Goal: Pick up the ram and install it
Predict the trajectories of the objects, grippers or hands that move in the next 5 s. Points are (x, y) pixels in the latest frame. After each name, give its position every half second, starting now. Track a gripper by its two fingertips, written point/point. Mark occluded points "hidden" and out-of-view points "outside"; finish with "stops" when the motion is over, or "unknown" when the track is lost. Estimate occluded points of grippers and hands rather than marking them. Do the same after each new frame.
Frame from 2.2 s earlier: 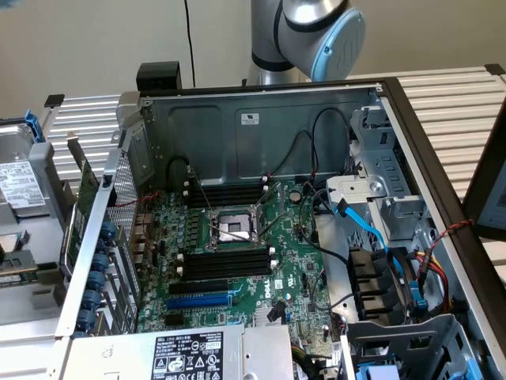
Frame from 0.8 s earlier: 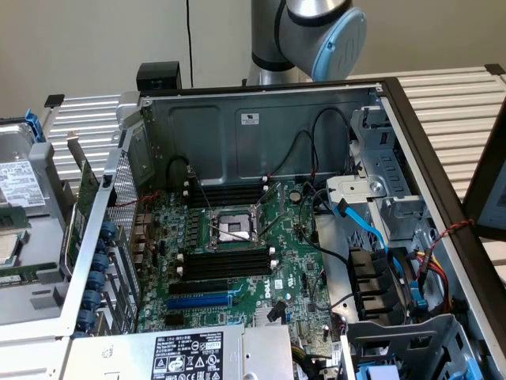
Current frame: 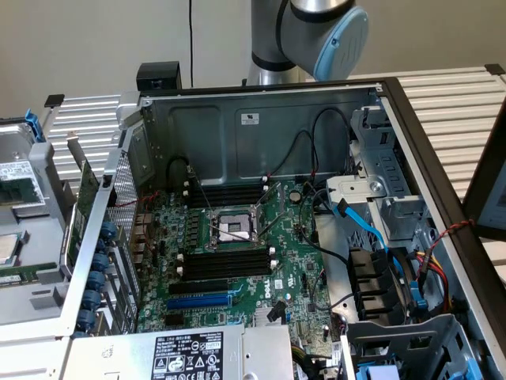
green RAM stick: (11, 192) (14, 172) (17, 153) (22, 131) (33, 128) (48, 126) (66, 124) (88, 127) (111, 129) (134, 131) (155, 132)
black robot gripper: outside outside (7, 154)/(8, 149) (17, 133)/(19, 128) (38, 128)/(39, 124) (59, 126)/(60, 121) (81, 124)/(82, 120) (104, 126)/(105, 122) (127, 128)/(128, 123) (150, 130)/(151, 125) (171, 132)/(172, 127)

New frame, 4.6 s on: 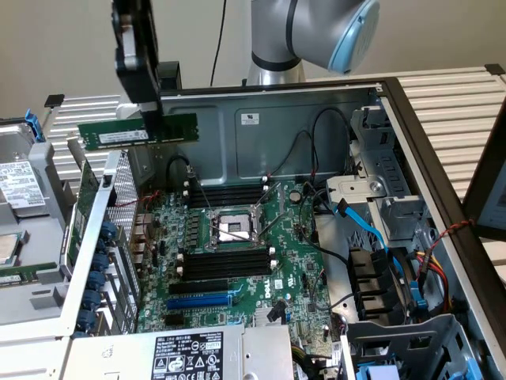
green RAM stick: (138, 131) (159, 133) (180, 133) (199, 134) (212, 133) (216, 133) (218, 136) (218, 141) (218, 146) (218, 153) (219, 161)
black robot gripper: (155, 131)/(156, 126) (175, 132)/(176, 127) (195, 132)/(196, 127) (215, 132)/(215, 127) (228, 131)/(228, 127) (231, 131)/(231, 127) (233, 134)/(233, 129) (233, 140)/(233, 135) (232, 145)/(232, 141) (232, 152)/(232, 148) (233, 160)/(233, 155)

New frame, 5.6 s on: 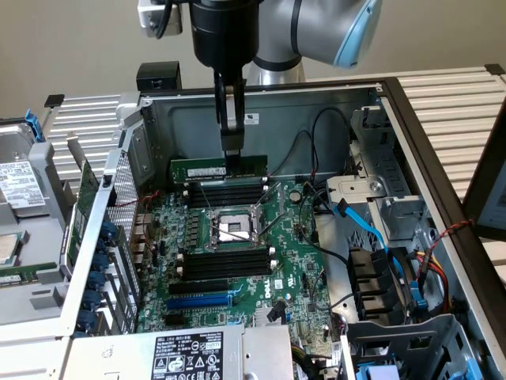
green RAM stick: (219, 169) (220, 176) (221, 183) (221, 190) (222, 197) (222, 203) (223, 208) (223, 213) (224, 220) (223, 226) (222, 230)
black robot gripper: (233, 169)/(233, 164) (234, 176)/(234, 171) (234, 183)/(234, 178) (235, 190)/(235, 185) (235, 197)/(235, 193) (236, 203)/(236, 198) (236, 208)/(236, 203) (236, 213)/(236, 208) (236, 220)/(236, 215) (236, 225)/(236, 221) (235, 229)/(235, 225)

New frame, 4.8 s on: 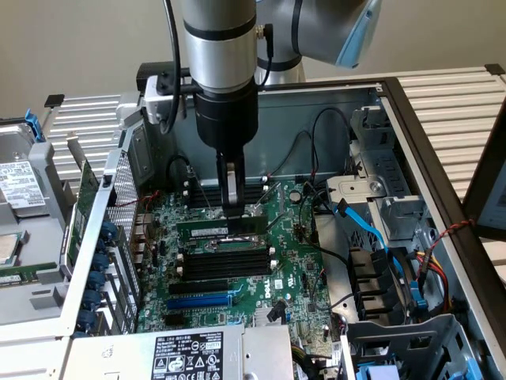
green RAM stick: (222, 229) (223, 232) (223, 236) (224, 239) (224, 242) (225, 245) (225, 248) (225, 251) (225, 253) stops
black robot gripper: (235, 228)/(235, 223) (235, 231)/(235, 227) (236, 235)/(236, 230) (237, 238)/(237, 233) (238, 241)/(238, 236) (239, 244)/(239, 240) (240, 247)/(240, 243) (239, 250)/(239, 245) (239, 252)/(239, 247) stops

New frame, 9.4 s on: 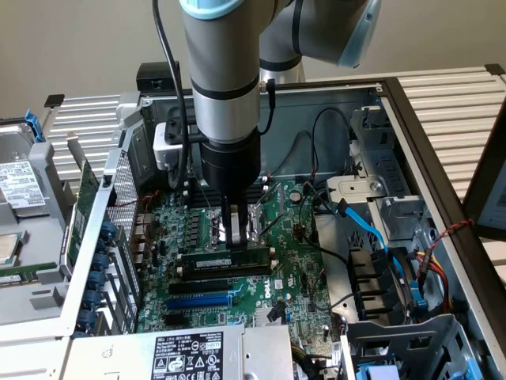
black robot gripper: (237, 260)/(237, 255) (237, 260)/(237, 256) (236, 261)/(236, 256) (234, 261)/(234, 256) (232, 261)/(232, 254) (230, 261)/(230, 252) (228, 260)/(228, 251) (227, 257)/(227, 250) (225, 254)/(225, 248) stops

